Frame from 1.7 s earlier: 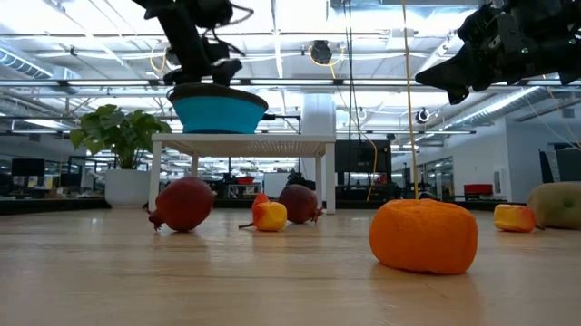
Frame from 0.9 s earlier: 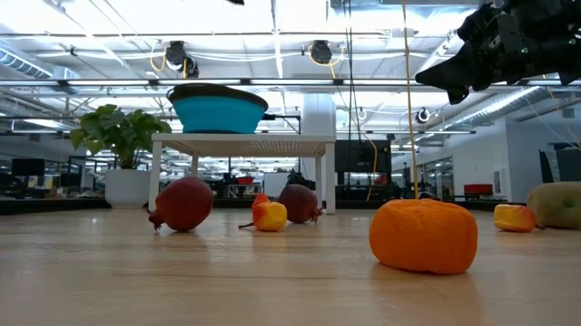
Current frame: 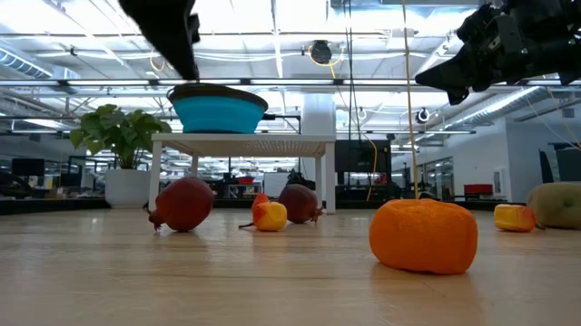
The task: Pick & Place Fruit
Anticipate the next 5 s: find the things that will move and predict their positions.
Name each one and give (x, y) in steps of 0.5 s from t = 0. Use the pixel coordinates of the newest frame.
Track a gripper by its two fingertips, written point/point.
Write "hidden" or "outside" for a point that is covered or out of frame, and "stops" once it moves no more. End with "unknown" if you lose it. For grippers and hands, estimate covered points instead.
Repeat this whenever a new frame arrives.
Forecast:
red pomegranate: (183, 205) (183, 205) (183, 205) (183, 205) (183, 205) (181, 205) (179, 200) (185, 154) (220, 58) (227, 35) (233, 24)
robot's left gripper: (193, 86)/(192, 84) (190, 126)/(183, 120) (207, 139)/(194, 131) (204, 164)/(188, 164) (200, 188)/(184, 197) (199, 221)/(180, 238) (204, 218)/(191, 230) (201, 170)/(197, 169) (233, 73)/(248, 53) (227, 54)/(251, 28) (242, 42)/(262, 11)

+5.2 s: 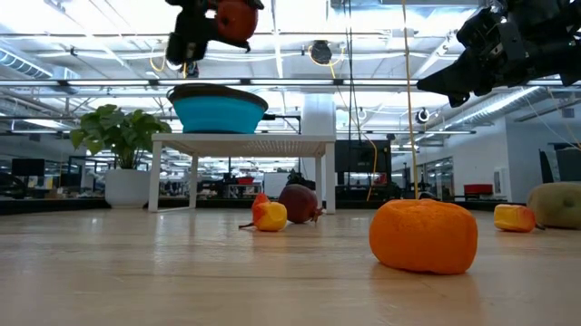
red pomegranate: (236, 20) (237, 34) (236, 45) hidden hidden hidden hidden hidden hidden hidden hidden
robot's left gripper: (249, 42)/(258, 10) (254, 52)/(260, 42) (243, 41)/(252, 46) (235, 74)/(242, 76) (220, 99)/(227, 96) (211, 105)/(218, 101) (210, 105)/(218, 101) (224, 69)/(233, 63) (253, 22)/(257, 16) (263, 6)/(263, 5) (237, 31)/(237, 30)

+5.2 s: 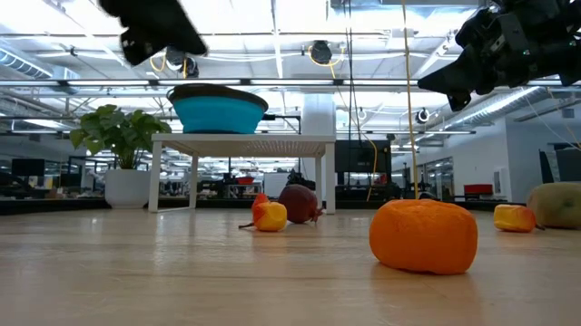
small yellow-red fruit: hidden hidden hidden hidden hidden hidden hidden hidden hidden (81, 61) (122, 43)
robot's left gripper: (204, 53)/(204, 53) (40, 134)/(40, 134) outside outside outside outside outside outside outside (93, 75)/(101, 59) (133, 57)/(144, 45)

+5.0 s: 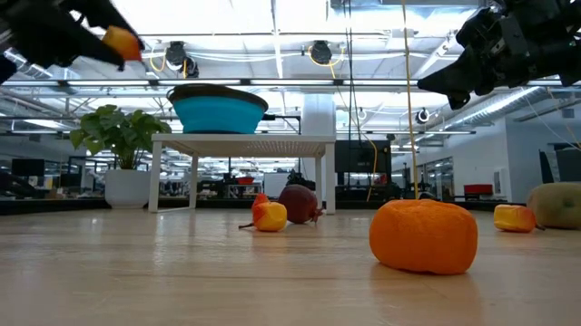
small yellow-red fruit: (122, 43) (145, 35) (192, 3) (215, 19) (223, 49) (223, 69) hidden hidden hidden hidden hidden
robot's left gripper: (133, 57)/(144, 45) (155, 51)/(166, 36) (204, 9)/outside (223, 22)/(229, 17) (226, 54)/(231, 52) (224, 84)/(228, 83) (211, 100)/(215, 98) (202, 105)/(206, 102) (204, 113)/(208, 111) (199, 104)/(205, 103) (209, 60)/(214, 53)
robot's right gripper: (417, 85)/(417, 85) (417, 85)/(417, 85) (417, 85)/(417, 85) (417, 85)/(417, 85) (417, 85)/(417, 85) (417, 87)/(417, 87) (419, 91)/(419, 91) (419, 92)/(419, 92) (419, 92)/(419, 92) (419, 90)/(419, 90) (415, 74)/(415, 74)

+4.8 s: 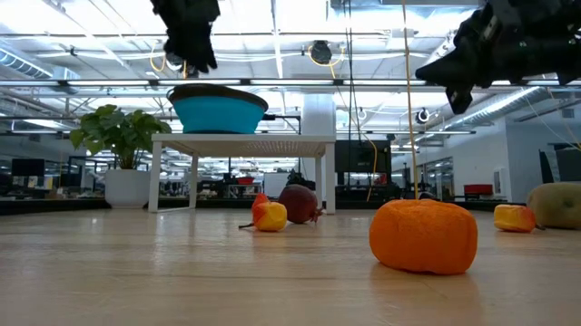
robot's left gripper: (207, 74)/(214, 69) (214, 51)/(215, 50) (219, 40)/(220, 39) (185, 36)/(185, 36) (167, 48)/(166, 48) (155, 38)/(155, 37) (139, 46)/(139, 45) (131, 73)/(131, 72) stops
robot's right gripper: (415, 75)/(415, 75) (424, 61)/(424, 61) (444, 32)/(444, 32) (460, 17)/(460, 17) (505, 65)/(505, 65) (541, 115)/(536, 115) (548, 123)/(532, 125) outside/(541, 127) outside/(531, 171) outside/(534, 199) outside/(539, 208)

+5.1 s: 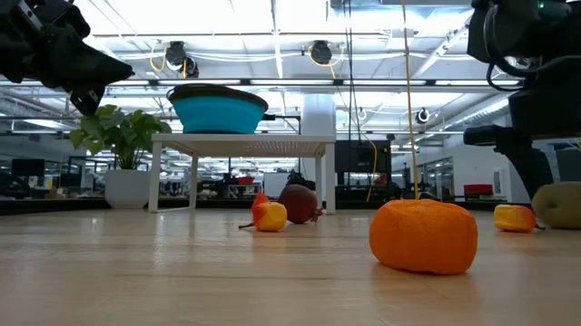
brown kiwi: (568, 206) (517, 185) (386, 101) (322, 28) (319, 13) (316, 3) (314, 2) (313, 1) (314, 0) (316, 13) (316, 28)
robot's left gripper: (131, 72)/(130, 70) (131, 71)/(130, 69) (131, 71)/(130, 69) (131, 72)/(130, 69) (131, 73)/(130, 70) (131, 73)/(130, 71) (130, 77)/(129, 75) (130, 76)/(129, 74) (131, 70)/(130, 67) (149, 36)/(148, 32) (189, 18)/outside
robot's right gripper: outside/(541, 209) (527, 192)/(500, 191) (363, 79)/(366, 106) (311, 15)/(316, 45) outside/(309, 19) outside/(310, 12) outside/(312, 9) outside outside (311, 4)/(310, 10) (311, 24)/(310, 30)

